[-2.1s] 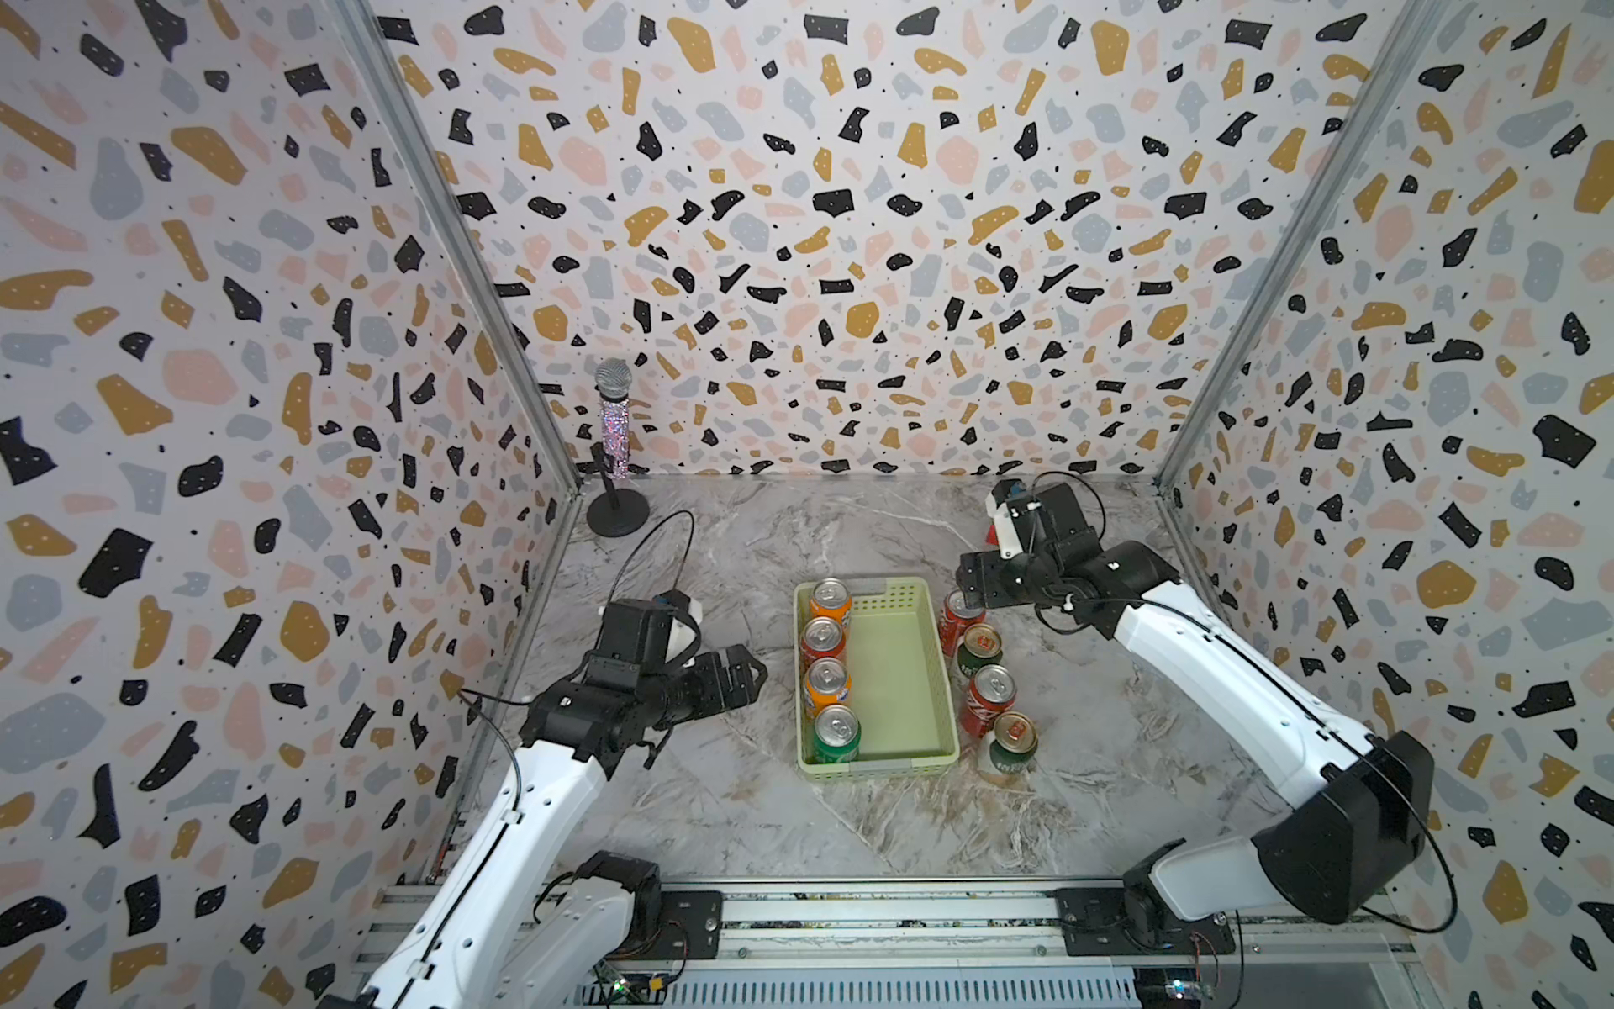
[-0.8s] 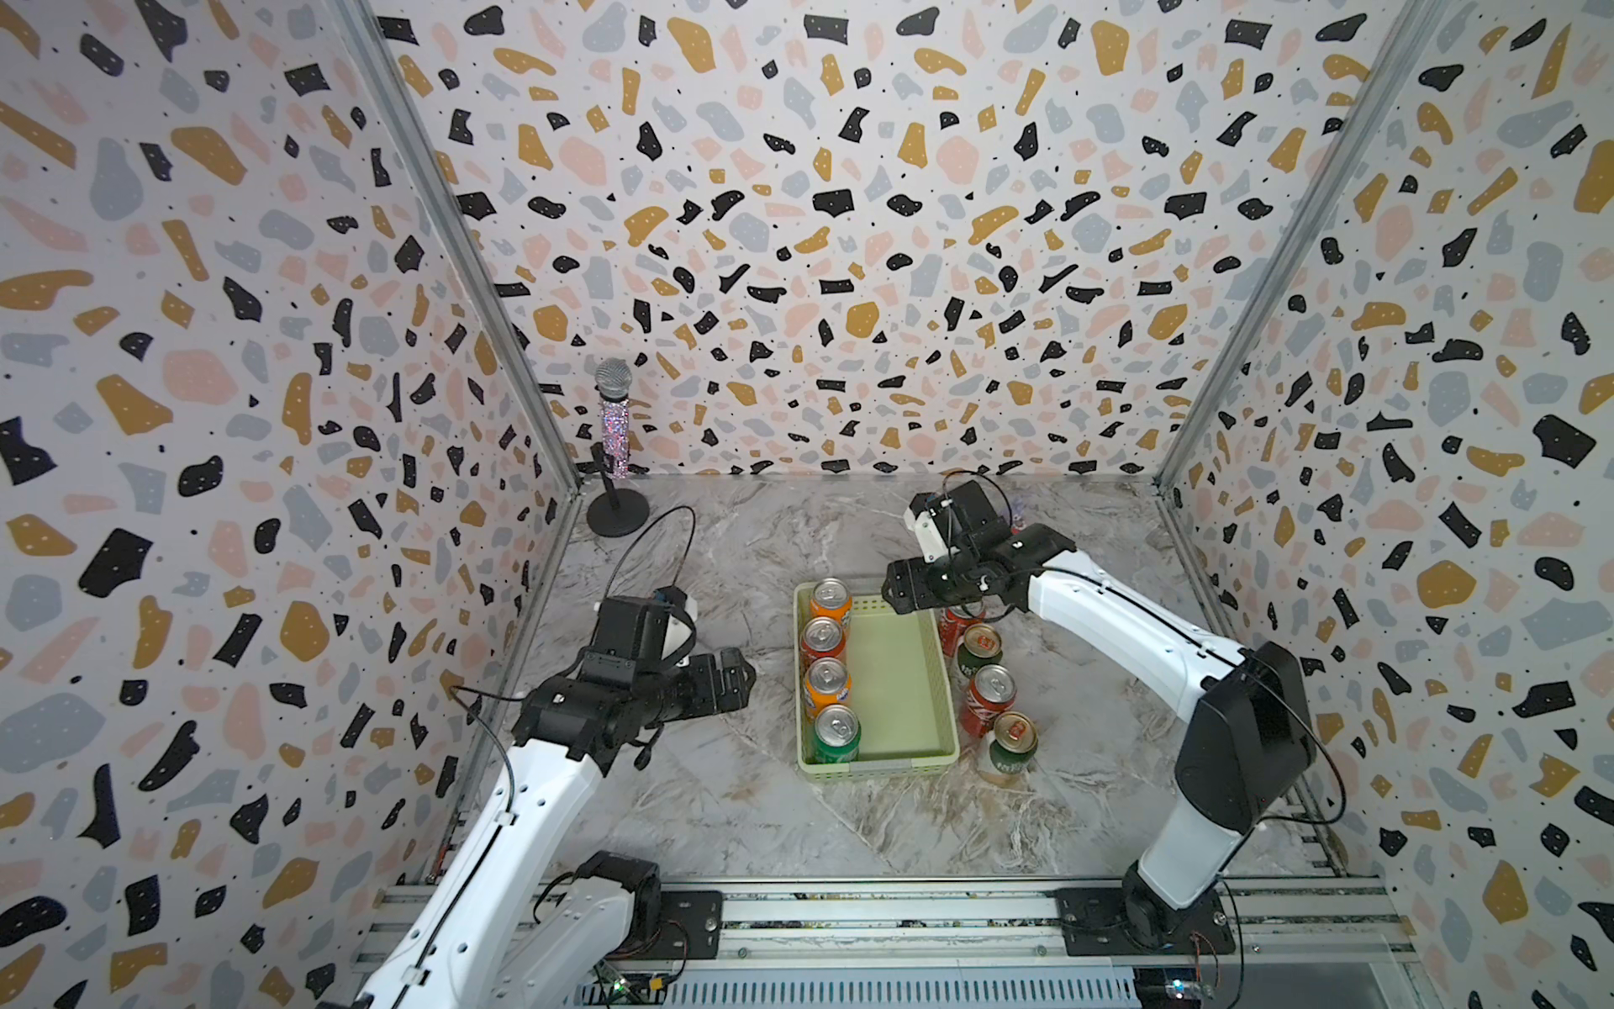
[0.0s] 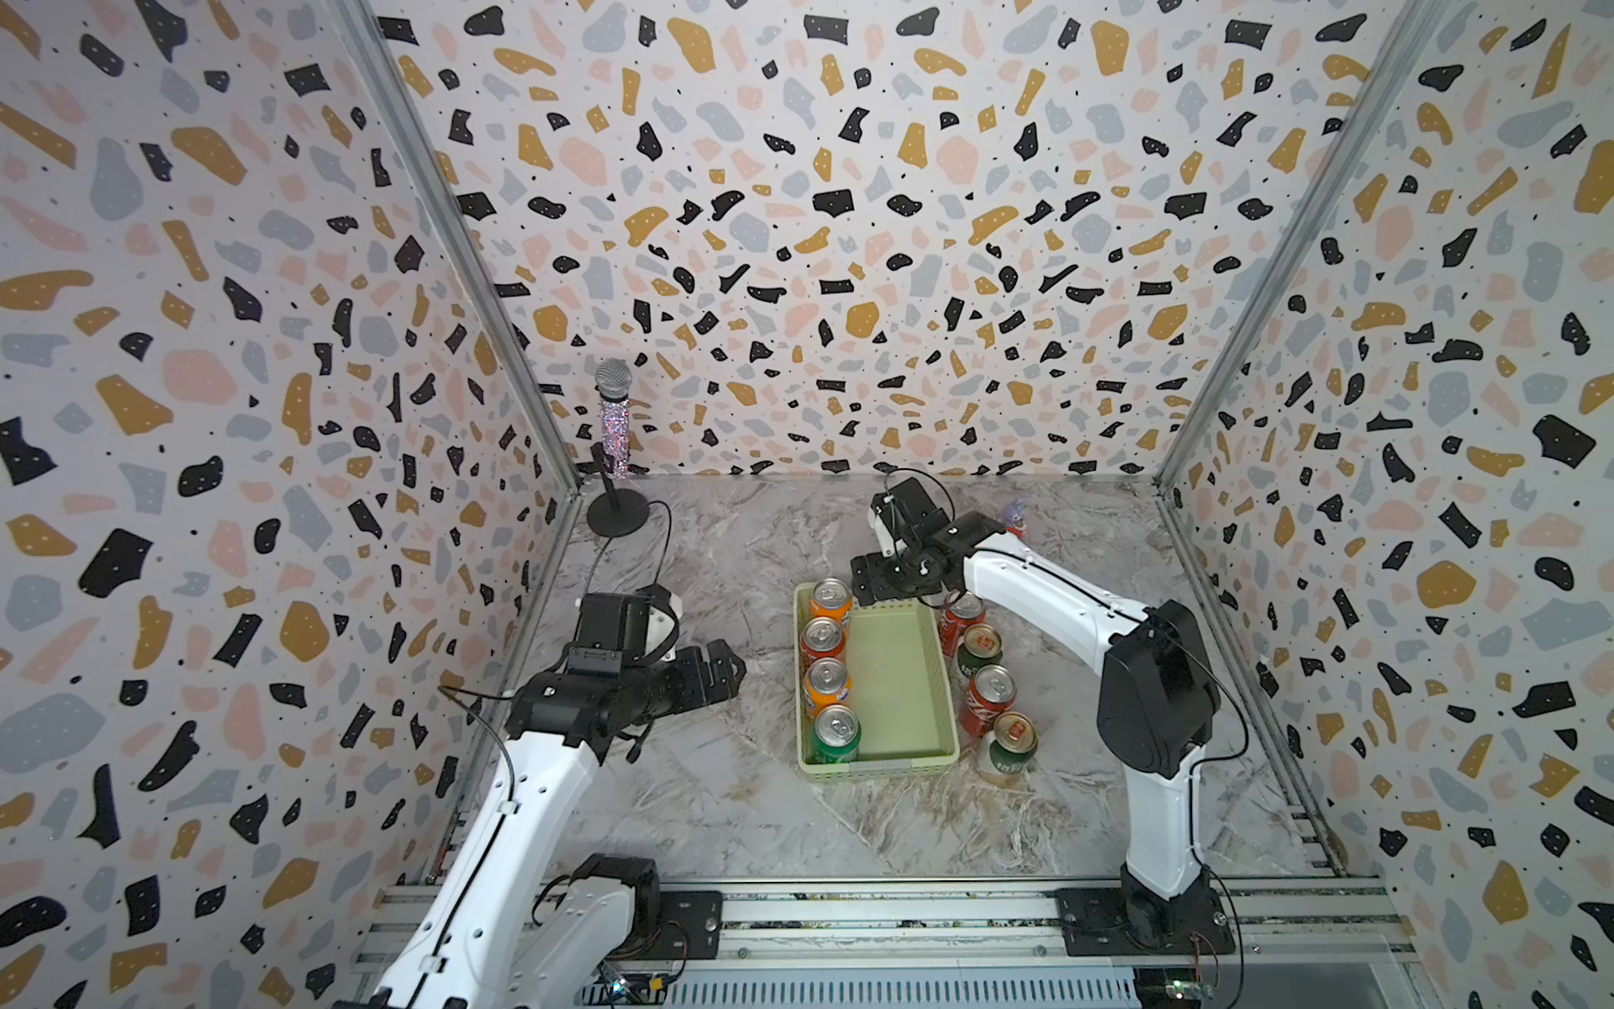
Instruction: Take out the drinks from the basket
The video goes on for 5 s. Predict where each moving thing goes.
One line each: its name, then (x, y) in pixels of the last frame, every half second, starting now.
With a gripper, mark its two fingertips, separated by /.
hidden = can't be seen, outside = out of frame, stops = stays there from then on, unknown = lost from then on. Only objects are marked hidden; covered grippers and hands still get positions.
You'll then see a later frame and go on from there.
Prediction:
orange can: (830, 605) (825, 605) (829, 607) (830, 608) (832, 612) (836, 616) (841, 619) (852, 614) (875, 587) (894, 552) (896, 554)
right gripper: (855, 598)/(852, 578) (845, 603)/(840, 583) (841, 597)/(836, 576) (818, 599)/(815, 577) (814, 612)/(810, 590) (818, 619)/(813, 596) (822, 621)/(818, 598) (832, 613)/(829, 591) (855, 585)/(852, 562) (876, 550)/(873, 527) (878, 552)/(874, 529)

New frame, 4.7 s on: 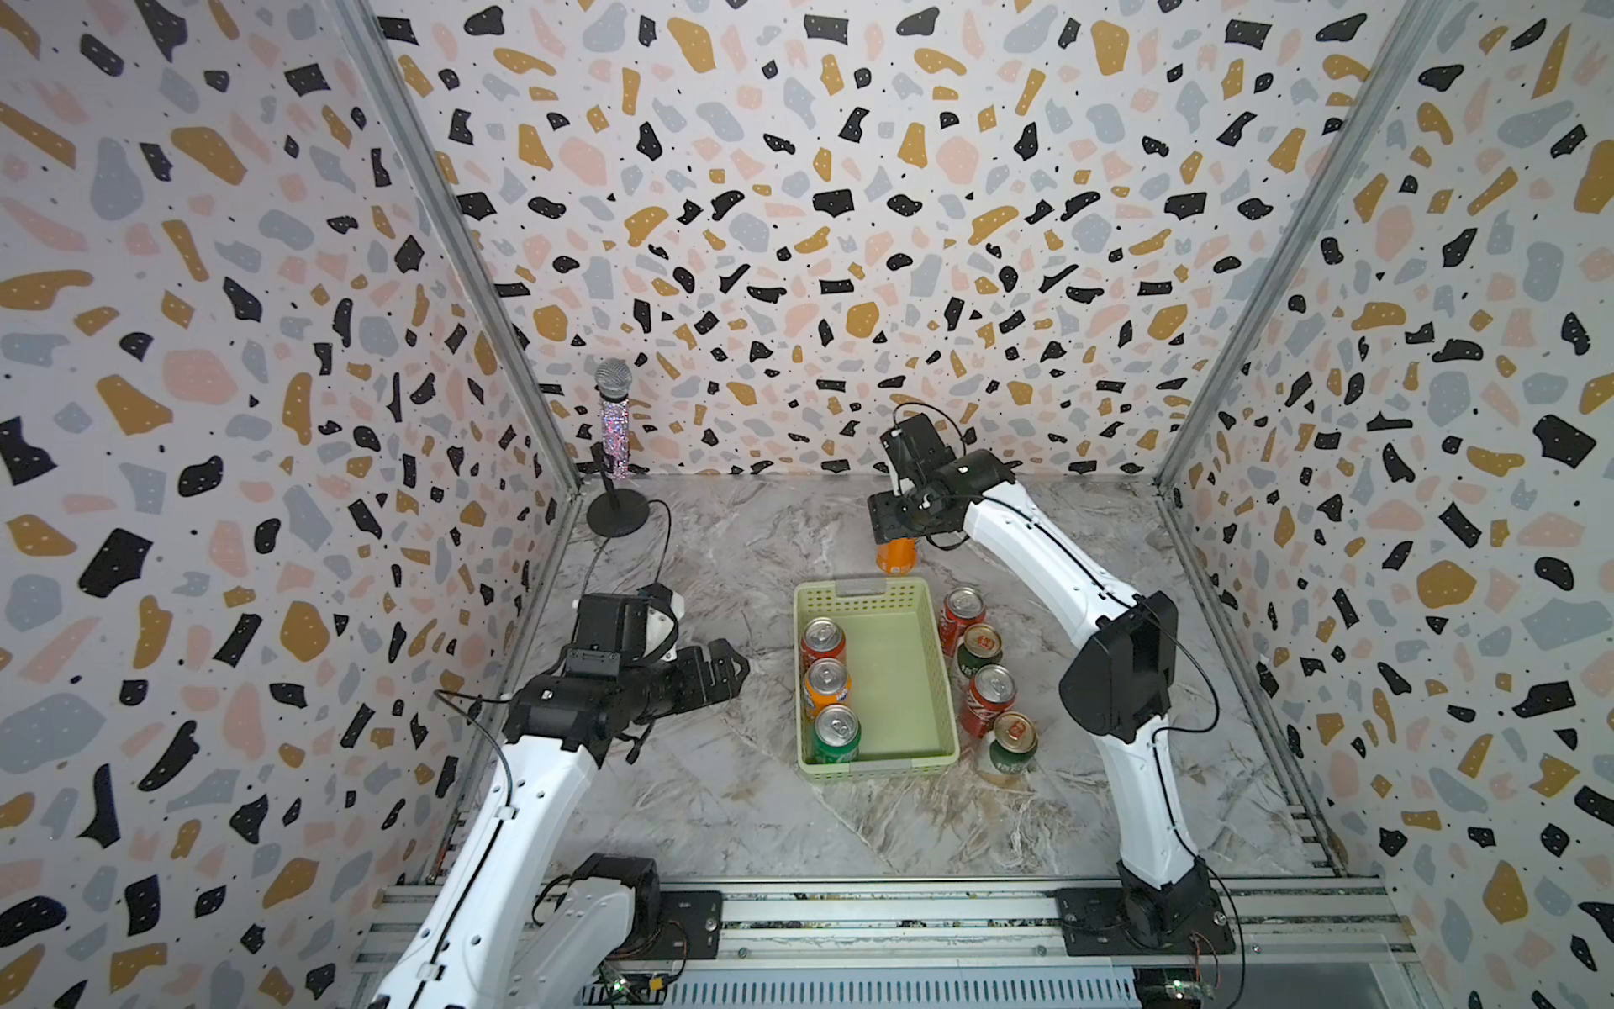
right gripper: (878, 542)/(875, 520) (878, 559)/(873, 536) (878, 568)/(873, 545) (878, 573)/(873, 550) (887, 597)/(882, 574) (904, 633)/(897, 610) (920, 669)/(912, 646) (890, 707)/(882, 685) (858, 736)/(850, 713) (836, 744)/(829, 721) (827, 750)/(820, 725)

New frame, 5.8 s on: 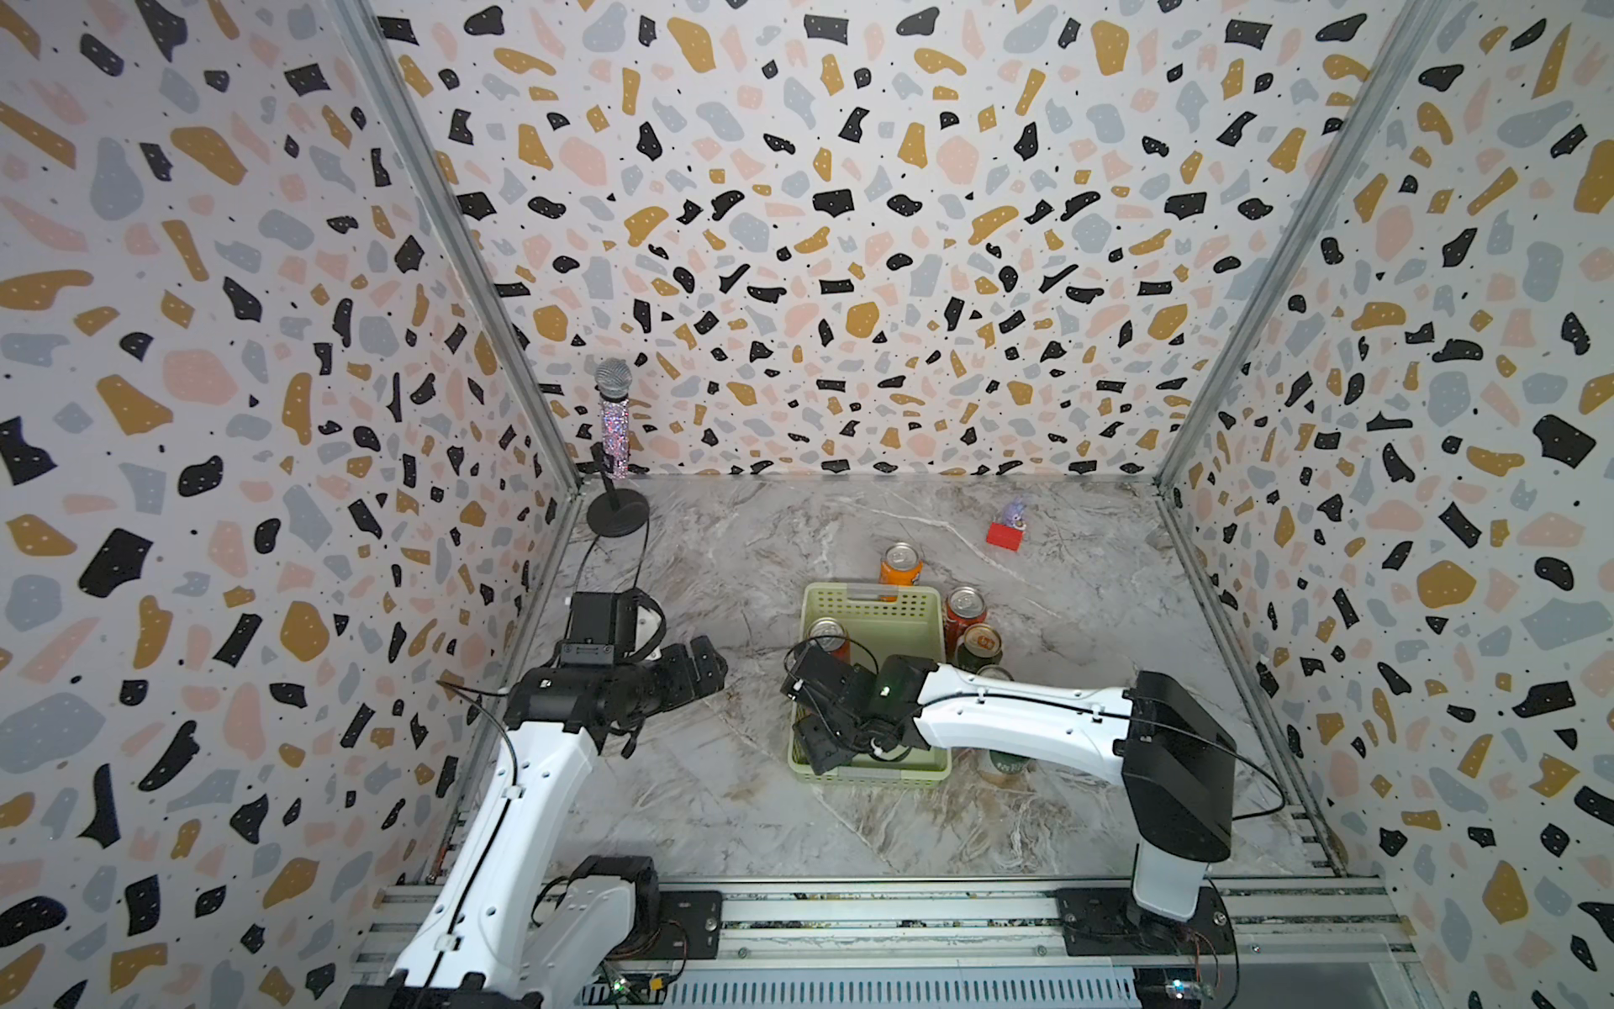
green can: hidden hidden hidden (848, 782) (845, 825) hidden hidden (850, 822) stops
right gripper: (812, 759)/(807, 732) (827, 757)/(820, 732) (840, 776)/(834, 750) (850, 807)/(844, 779) (843, 856)/(833, 828) (835, 859)/(827, 831) (832, 860)/(825, 832) (832, 840)/(820, 813) (830, 802)/(816, 775) (827, 759)/(814, 734) (823, 716)/(813, 692)

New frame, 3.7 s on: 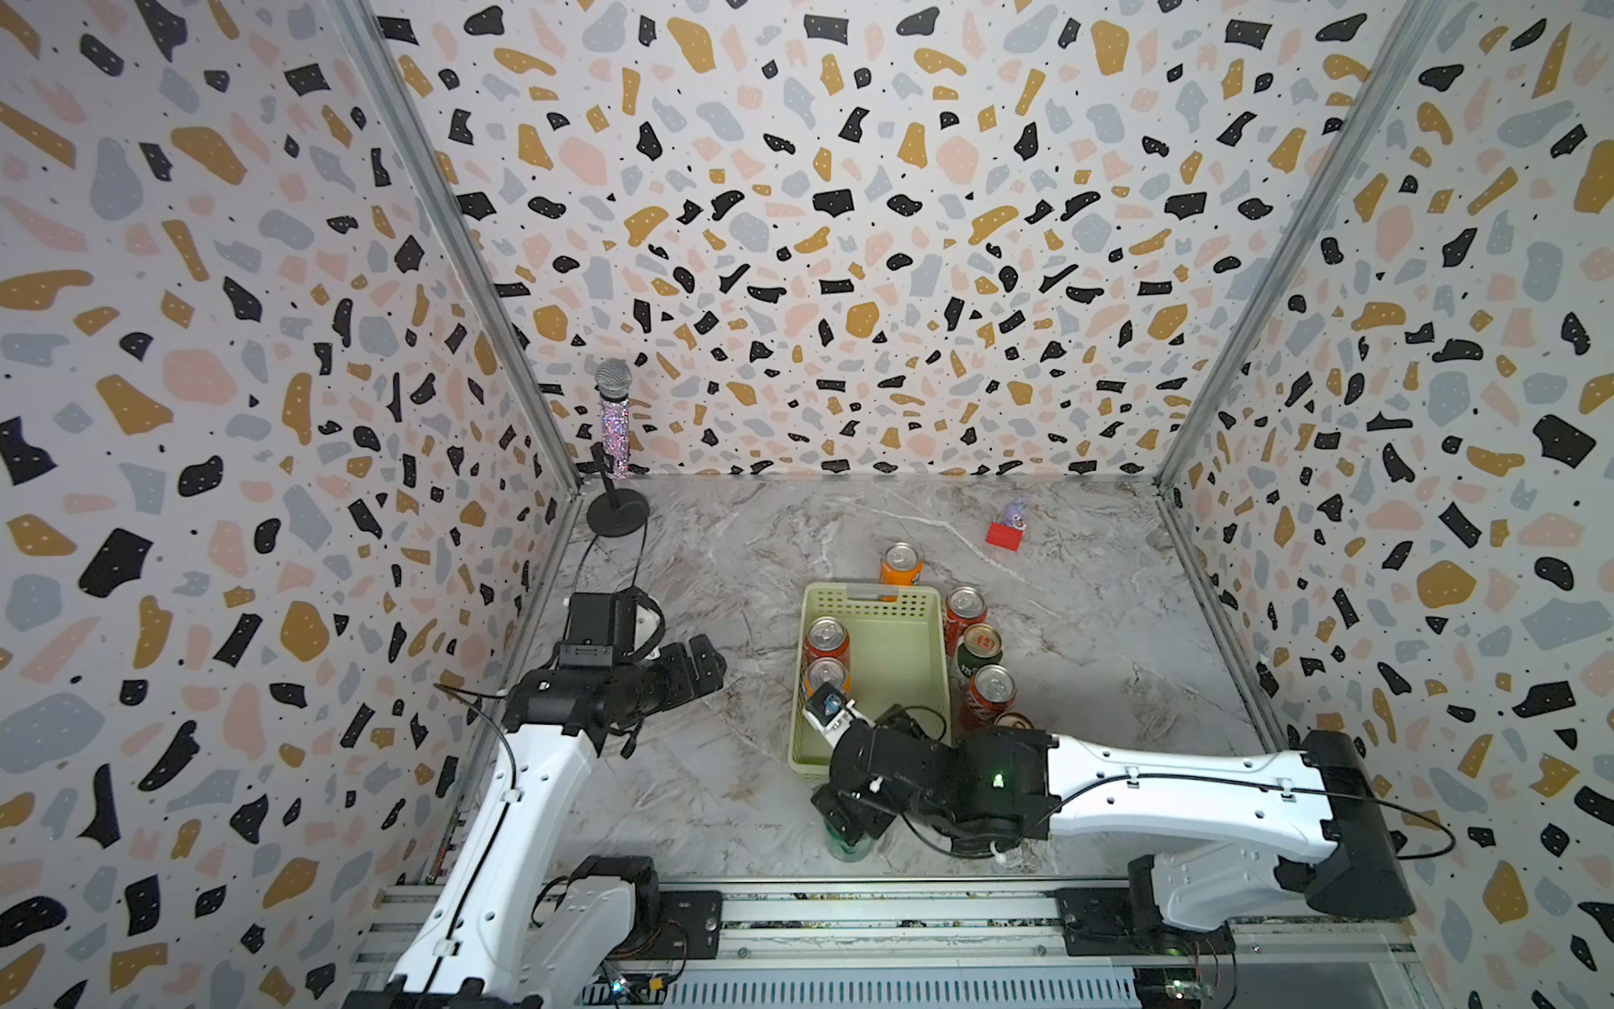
right gripper: (832, 827)/(817, 800) (829, 784)/(815, 758) (826, 742)/(814, 717) (822, 699)/(812, 676) (818, 695)/(808, 672) (813, 696)/(803, 673) (823, 697)/(813, 675) (834, 698)/(824, 675) (829, 706)/(819, 683) (828, 717)/(818, 692) (837, 706)/(826, 682)

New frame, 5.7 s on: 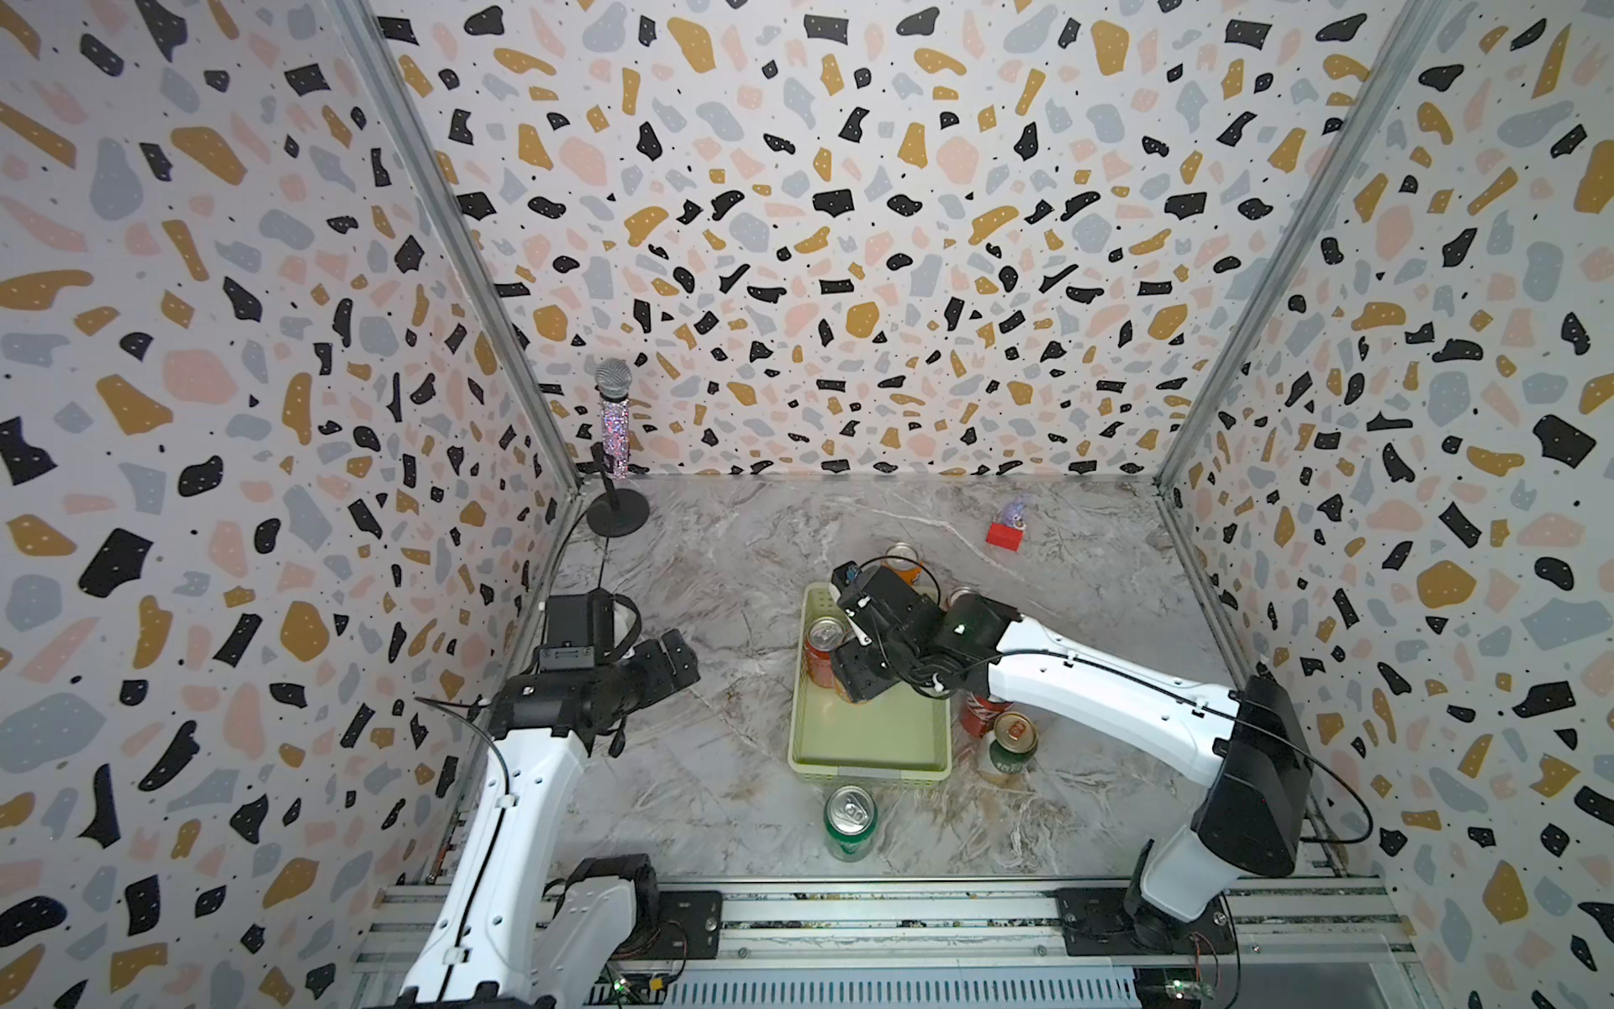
orange can: (860, 668) (823, 686) (786, 704) (767, 714) stops
right gripper: (850, 691)/(837, 668) (810, 705)/(797, 681) (770, 718)/(757, 694) (748, 728)/(735, 703) (742, 735)/(730, 709) (740, 735)/(726, 709) (746, 724)/(729, 697) (793, 674)/(778, 647) (819, 663)/(805, 637) stops

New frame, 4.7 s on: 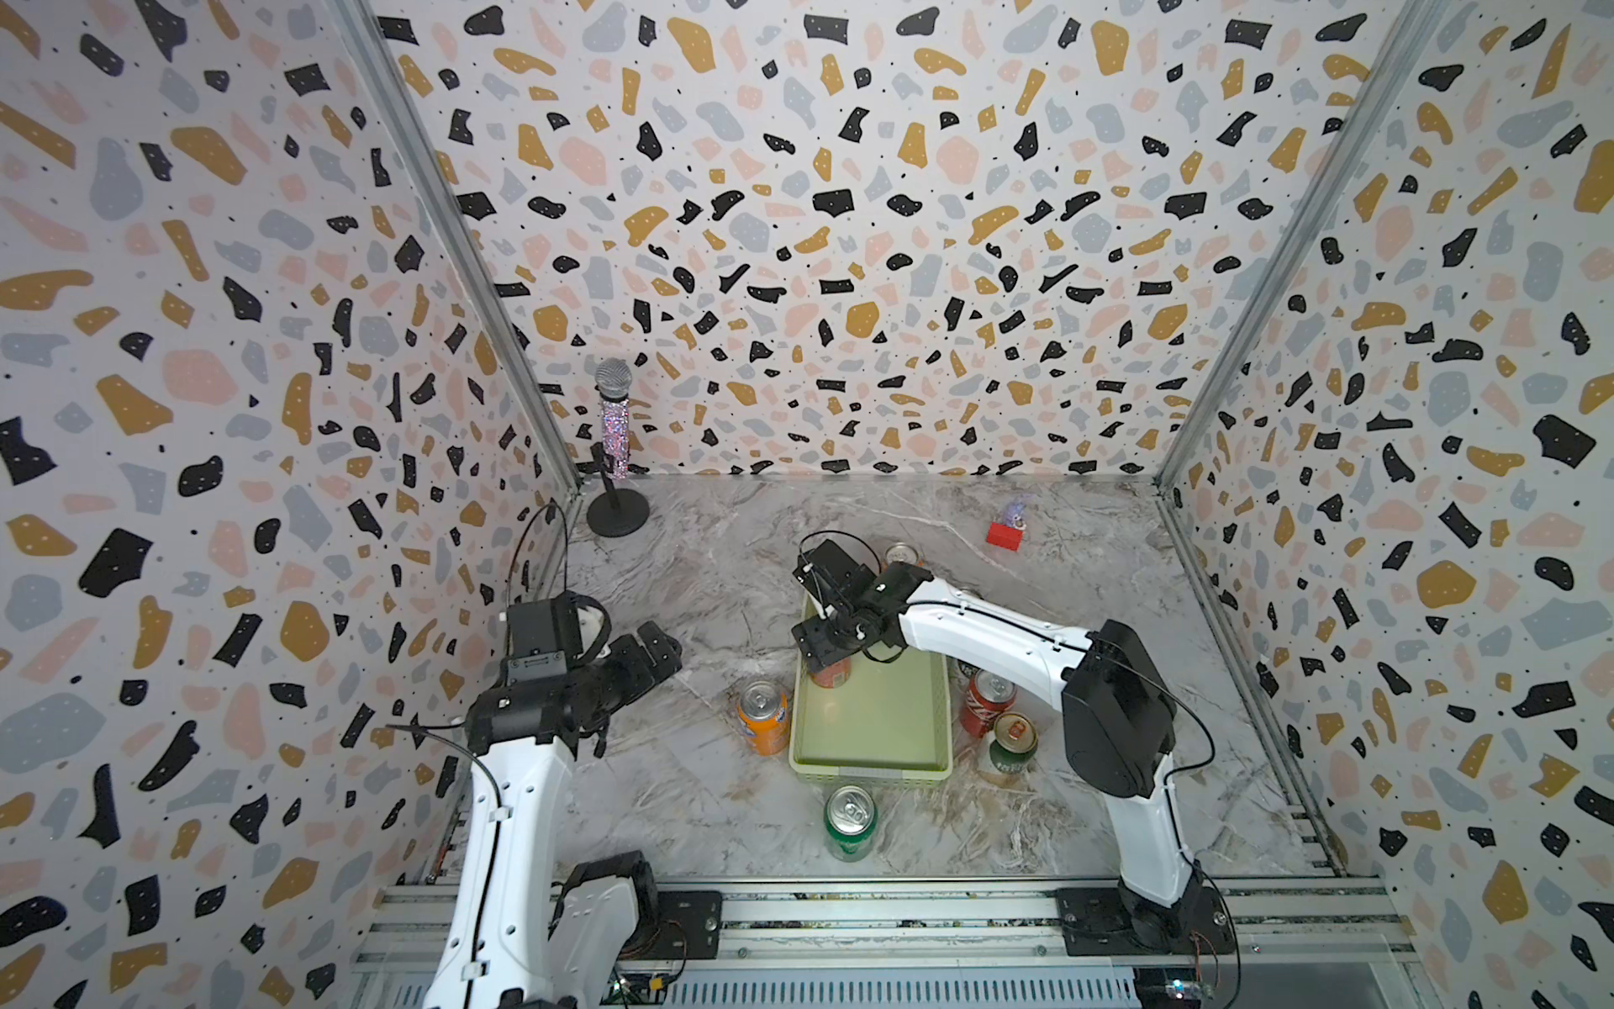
red can: (830, 653) (831, 653) (832, 653) (815, 624) (799, 594) (775, 603) (766, 623) (772, 634) stops
right gripper: (810, 666)/(799, 641) (812, 666)/(802, 641) (815, 666)/(804, 641) (803, 637)/(792, 611) (791, 607)/(779, 582) (769, 616)/(757, 591) (755, 634)/(742, 609) (757, 645)/(744, 620) (759, 649)/(744, 624) (754, 651)/(736, 623) (782, 631)/(764, 603)

